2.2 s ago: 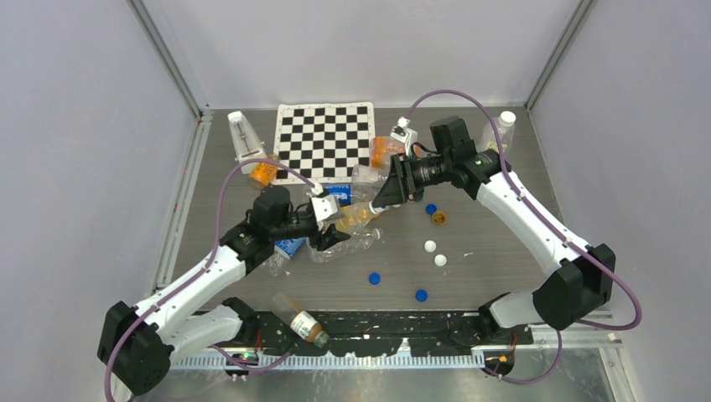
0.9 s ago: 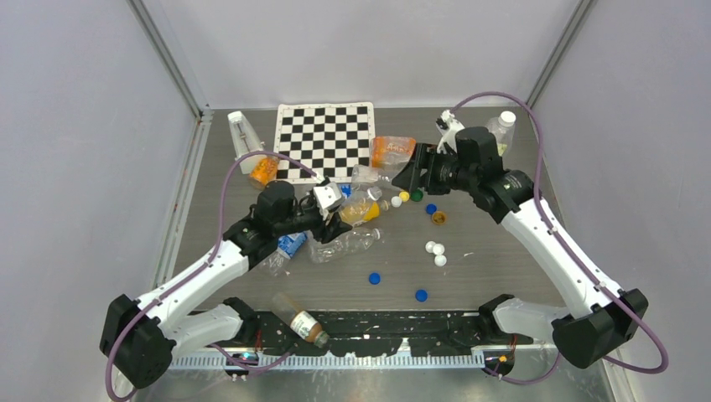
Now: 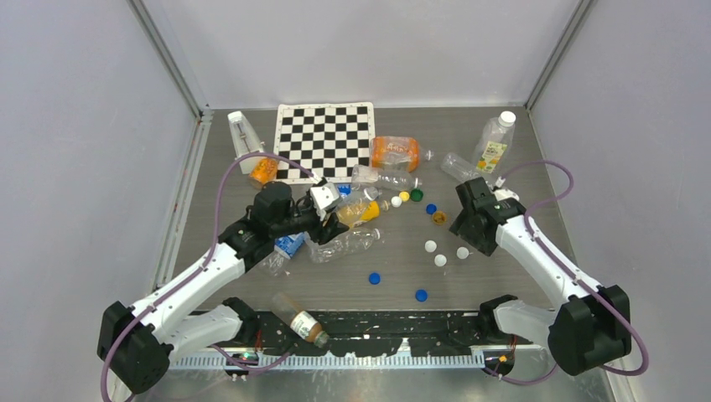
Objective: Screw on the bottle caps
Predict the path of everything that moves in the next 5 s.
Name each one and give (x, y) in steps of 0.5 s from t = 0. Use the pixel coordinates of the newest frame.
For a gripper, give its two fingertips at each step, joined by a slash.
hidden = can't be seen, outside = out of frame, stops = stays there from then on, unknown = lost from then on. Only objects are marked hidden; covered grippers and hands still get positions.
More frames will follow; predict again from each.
white and blue bottle cap: (462, 253) (462, 253) (466, 256) (467, 255) (468, 256) (463, 253) (456, 241) (457, 229) hidden hidden hidden
robot's right gripper: (460, 234)/(480, 248) (462, 250)/(476, 267) (459, 251)/(471, 266) (460, 249)/(473, 264) (468, 253)/(478, 266) (463, 251)/(474, 263) (462, 242)/(463, 242) (466, 226)/(467, 226) (457, 224)/(459, 222) (440, 227)/(447, 221) (442, 223)/(461, 219)

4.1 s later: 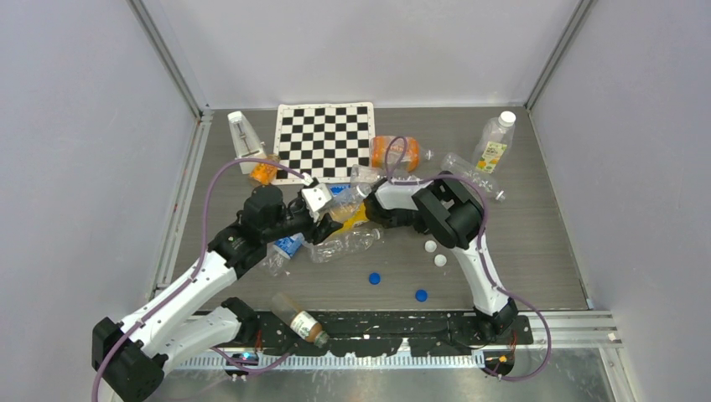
white and blue bottle cap: hidden hidden hidden (459, 233) (460, 233) (461, 232) (461, 233) (456, 233) (433, 228) stops
robot's right gripper: (450, 224)/(455, 219) (438, 223)/(447, 218) (450, 232)/(470, 230) (447, 229)/(465, 233) (448, 227)/(466, 232) (451, 226)/(468, 232) (457, 227)/(467, 235) (452, 229)/(455, 233) (431, 222)/(432, 228) (433, 225)/(436, 235) (445, 234)/(456, 252)

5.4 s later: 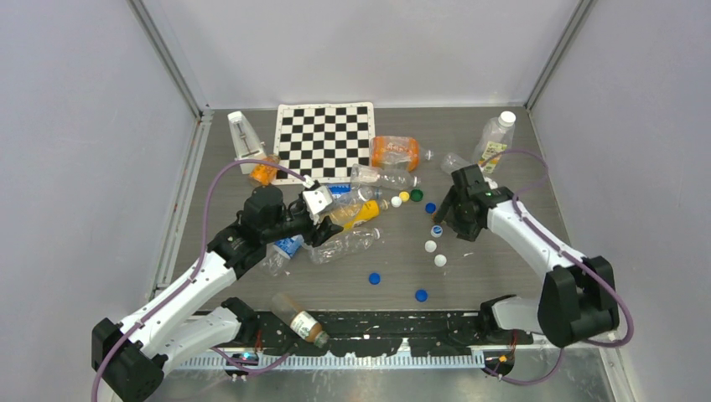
clear plastic bottle: (342, 207) (342, 207) (342, 207) (342, 207) (344, 208) (349, 210) (353, 212) stops
white and blue bottle cap: (437, 231) (437, 231) (436, 231) (435, 230) (428, 218) (404, 189) (390, 192) (383, 195) (381, 202) stops
robot's left gripper: (335, 210)/(343, 226) (335, 210)/(343, 226) (335, 210)/(343, 226) (335, 210)/(343, 226) (336, 211)/(344, 227) (346, 209)/(352, 226) (350, 209)/(355, 227) (353, 205)/(358, 223) (352, 210)/(357, 228) stops
robot's right gripper: (439, 224)/(459, 236) (432, 231)/(451, 237) (431, 228)/(445, 233) (432, 228)/(442, 231) (427, 213)/(437, 216) (397, 180)/(405, 179) (387, 187)/(392, 185) (384, 192)/(389, 189) (381, 199)/(386, 195) (379, 205)/(384, 200) (376, 200)/(382, 196)

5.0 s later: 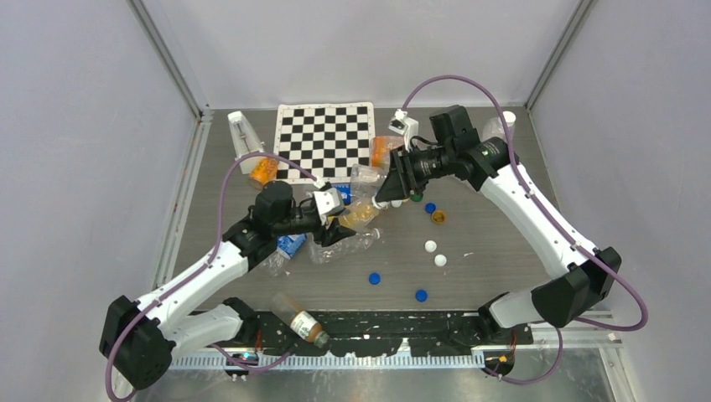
clear plastic bottle: (351, 217) (351, 212) (351, 211) (353, 208) (356, 206) (359, 204) (355, 205) (350, 206) (351, 211) (352, 216) (353, 220)
white and blue bottle cap: (379, 202) (378, 194) (377, 192) (379, 190) (382, 188) (387, 188) (383, 188) (377, 187) (381, 197) (383, 204) (385, 210)
robot's left gripper: (351, 213)/(356, 230) (349, 206)/(357, 223) (349, 203)/(357, 220) (349, 201)/(357, 218) (351, 197)/(360, 213) (353, 194)/(361, 211) (356, 200)/(364, 216) (345, 206)/(354, 222) (350, 210)/(354, 227) (353, 216)/(355, 234) (354, 216)/(355, 234)
robot's right gripper: (376, 200)/(382, 196) (374, 191)/(381, 190) (374, 189)/(381, 189) (375, 187)/(383, 189) (379, 183)/(387, 187) (378, 179)/(388, 185) (375, 170)/(397, 183) (390, 174)/(416, 164) (395, 203)/(406, 168) (393, 212)/(395, 179) (390, 217)/(390, 189)

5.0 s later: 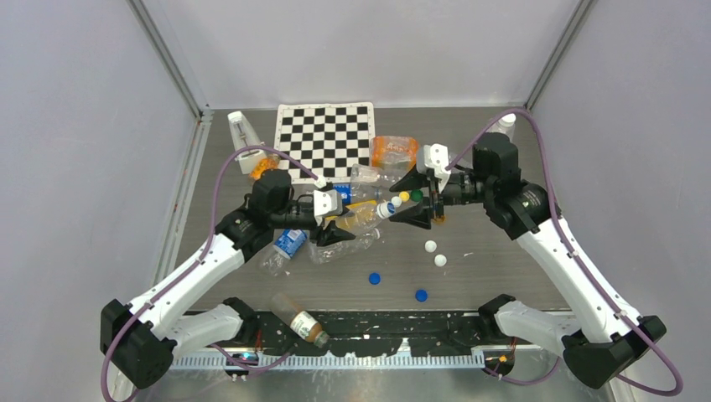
robot's left gripper: (354, 216)/(355, 234) (354, 216)/(355, 234) (348, 204)/(352, 222) (344, 207)/(348, 225) (353, 218)/(354, 236) (354, 225)/(354, 242) (353, 226)/(353, 244) (335, 212)/(339, 230) (342, 211)/(345, 229) (351, 221)/(352, 239) (351, 224)/(351, 242)
robot's right gripper: (390, 217)/(390, 190) (388, 214)/(388, 203) (381, 201)/(385, 196) (375, 198)/(389, 196) (397, 233)/(400, 209) (393, 231)/(392, 209) (387, 230)/(387, 217) (367, 212)/(373, 215) (378, 217)/(392, 199) (390, 231)/(391, 201) (386, 228)/(385, 211)

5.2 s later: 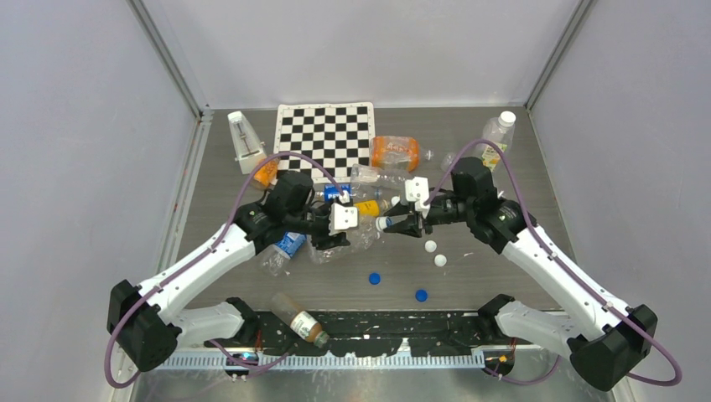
robot's left gripper: (351, 224)/(351, 242) (341, 213)/(344, 231) (340, 210)/(343, 228) (348, 217)/(349, 235) (350, 219)/(351, 237) (346, 217)/(348, 235) (337, 210)/(340, 228) (345, 213)/(348, 231) (349, 217)/(350, 235) stops
robot's right gripper: (384, 228)/(384, 216) (372, 208)/(377, 206) (368, 202)/(384, 200) (390, 229)/(392, 195) (385, 227)/(383, 204) (377, 221)/(379, 211) (368, 201)/(374, 206) (388, 214)/(397, 191) (389, 224)/(388, 201) (382, 224)/(381, 205) (382, 225)/(381, 213)

